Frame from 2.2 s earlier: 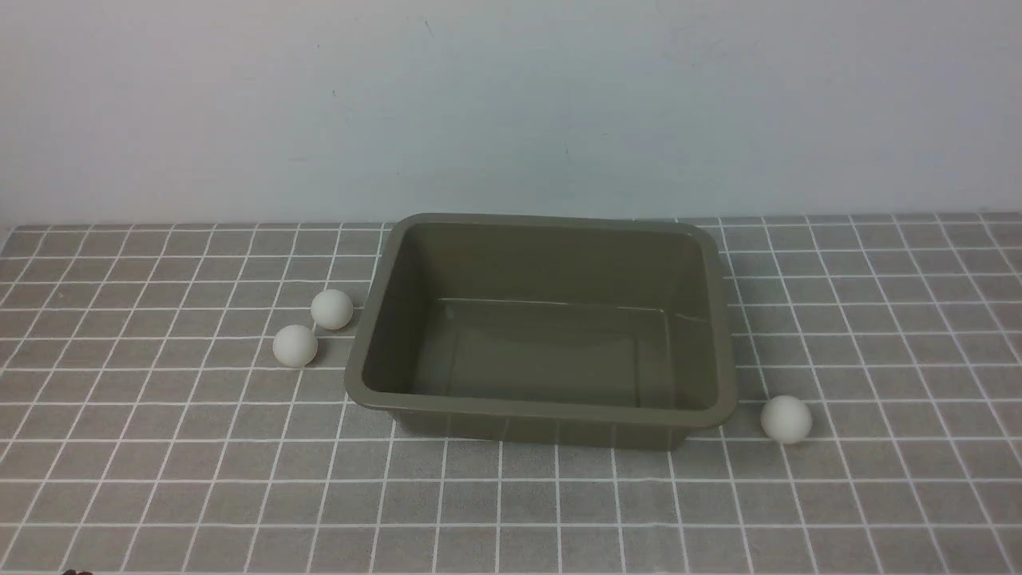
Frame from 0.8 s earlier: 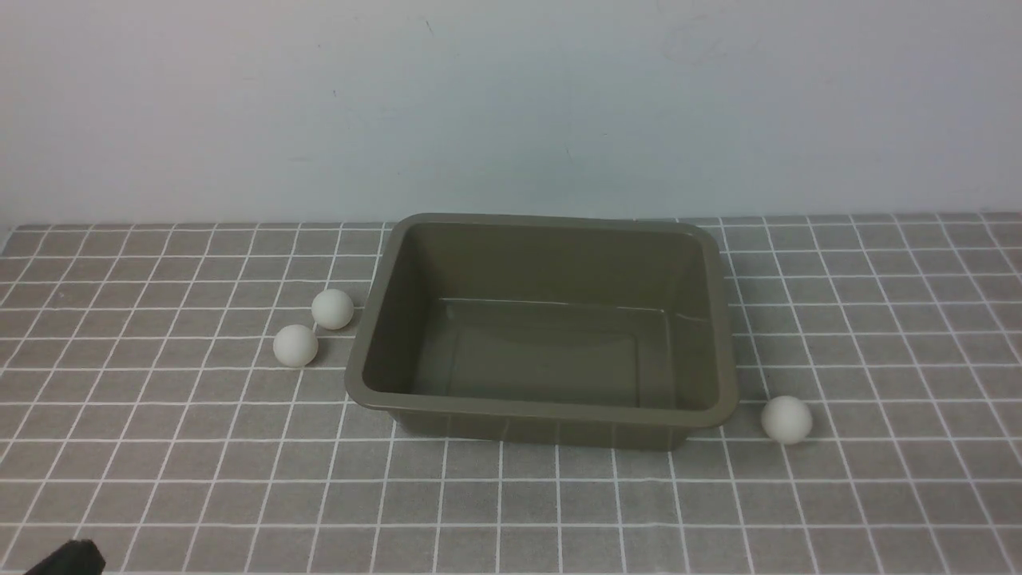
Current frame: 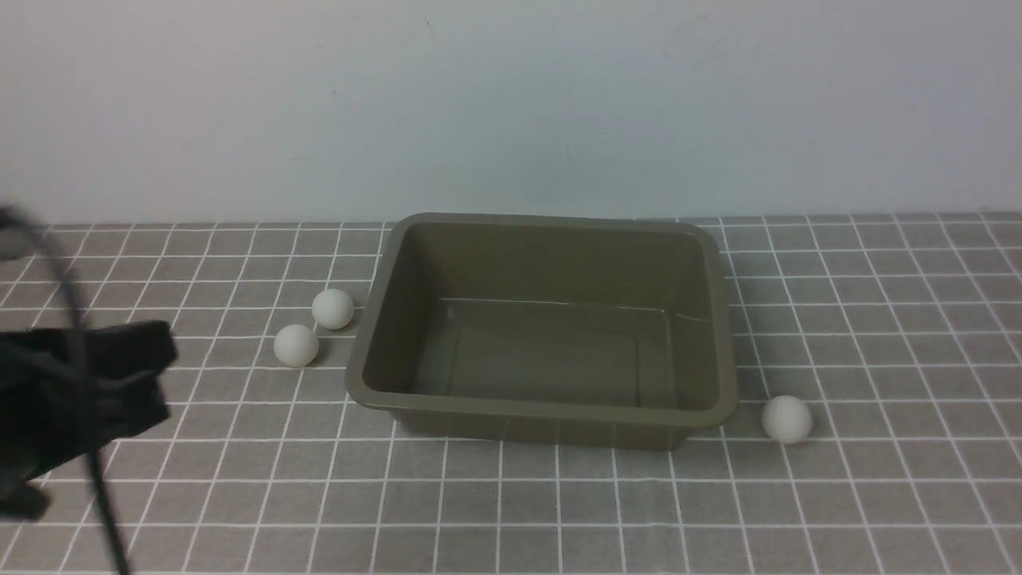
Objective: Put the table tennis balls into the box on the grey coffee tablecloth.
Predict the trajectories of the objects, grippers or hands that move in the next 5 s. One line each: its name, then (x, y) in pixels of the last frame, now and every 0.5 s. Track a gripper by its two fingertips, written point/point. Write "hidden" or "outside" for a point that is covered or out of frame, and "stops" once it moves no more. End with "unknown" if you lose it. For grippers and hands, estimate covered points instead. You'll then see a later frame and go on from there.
white table tennis ball: (786, 418) (788, 420) (789, 421) (790, 422) hidden (588, 350) (571, 344) (549, 337) stops
white table tennis ball: (295, 345) (295, 345) (294, 345) (293, 345) (292, 345) (274, 342) (364, 356) (482, 374) (490, 374) stops
white table tennis ball: (332, 308) (332, 308) (332, 308) (332, 308) (332, 308) (332, 308) (332, 308) (332, 308) (332, 308) (379, 289) (427, 270)
robot's left gripper: (160, 344)/(160, 344) (214, 370)/(214, 370) (230, 333)/(230, 333) (230, 316)/(263, 318) (254, 315)/(297, 317) (268, 346)/(303, 348) (409, 234)/(444, 242) (373, 257)/(431, 272) (287, 262)/(301, 264) (317, 314)/(348, 319) (349, 169)/(387, 174)
robot's right gripper: outside (909, 377)/(909, 377) (783, 392)/(833, 390) (769, 404)/(810, 401) (619, 292)/(660, 282) (626, 229)/(685, 210) (944, 173)/(945, 173) (926, 241)/(926, 241) (920, 220)/(920, 220) (918, 222)/(918, 222) outside

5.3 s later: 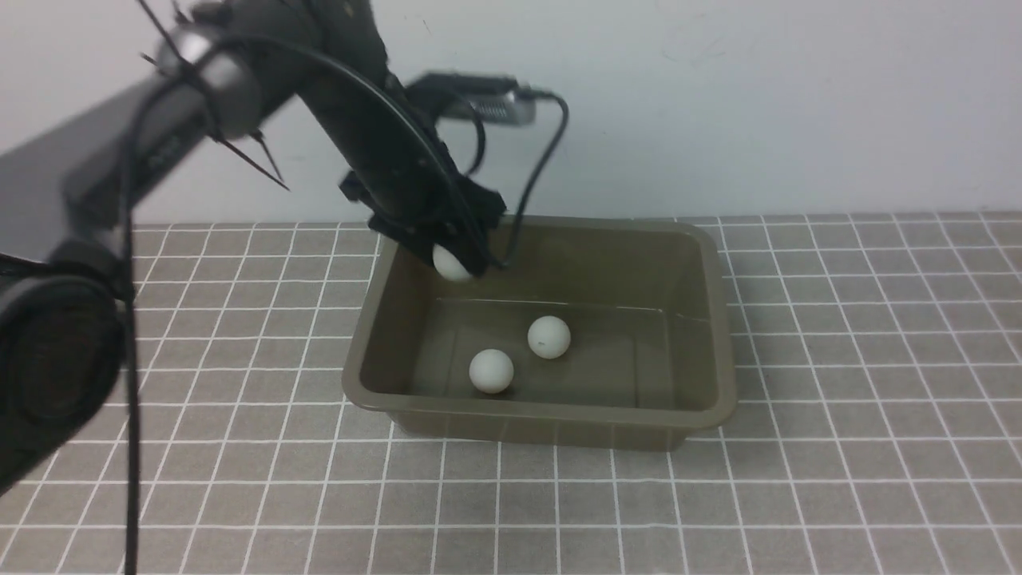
white table tennis ball: (490, 371) (536, 392) (578, 407) (613, 413) (632, 417) (624, 417) (604, 414) (582, 410) (573, 405) stops
white table tennis ball: (455, 259) (448, 283) (444, 297) stops
robot's left gripper: (441, 256)/(478, 266) (414, 152)/(420, 153) (132, 218)/(132, 218) outside outside outside outside stops

